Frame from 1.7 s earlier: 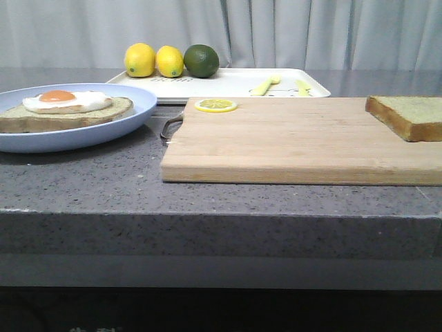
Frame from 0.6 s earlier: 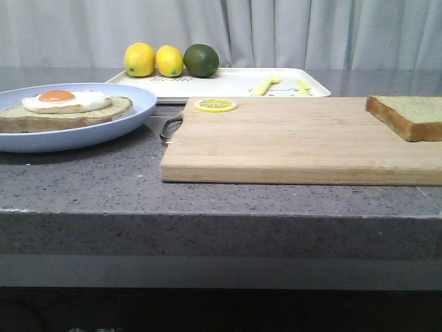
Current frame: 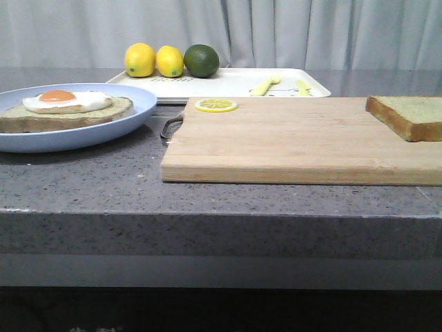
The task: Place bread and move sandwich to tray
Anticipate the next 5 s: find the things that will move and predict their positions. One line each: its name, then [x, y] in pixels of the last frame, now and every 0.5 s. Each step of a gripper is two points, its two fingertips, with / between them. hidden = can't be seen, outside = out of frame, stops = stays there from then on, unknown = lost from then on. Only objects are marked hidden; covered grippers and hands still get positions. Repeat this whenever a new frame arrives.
plain bread slice: [413, 118] [413, 118] [413, 118] [413, 118] [413, 118] [413, 118] [413, 118] [413, 117] [400, 105] [312, 52] [153, 34]
right gripper: outside outside outside outside outside outside outside outside outside [352, 17]/[369, 29] [198, 1]/[211, 10]

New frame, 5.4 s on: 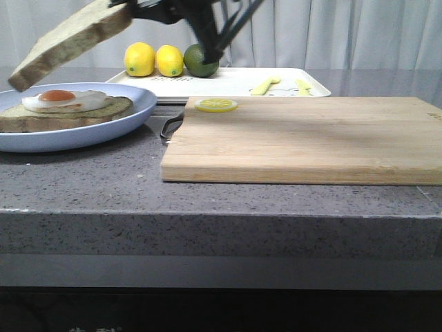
plain bread slice: [71, 44] [52, 75] [56, 78] [62, 82] [65, 86] [68, 89] stops
right gripper: [108, 6]/[124, 17] [92, 40]/[107, 52] [88, 44]/[110, 64] [83, 47]/[115, 81] outside outside outside outside outside outside outside

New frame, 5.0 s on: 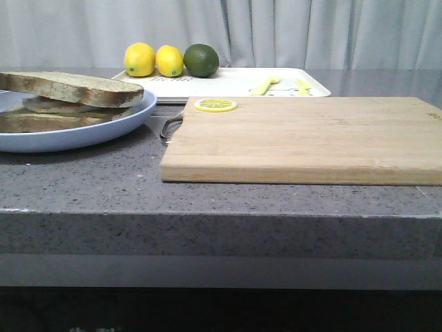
plain bread slice: [68, 89] [99, 75] [135, 60] [172, 44] [182, 57] stops
blue plate: [69, 118] [97, 103] [130, 86] [162, 69] [168, 79] stops
bread slice with fried egg: [65, 112] [95, 98] [129, 83] [164, 67] [171, 74] stops
left gripper: outside outside outside [115, 66]/[106, 71] [113, 56]/[96, 68] [99, 28]/[72, 46] outside outside outside outside outside

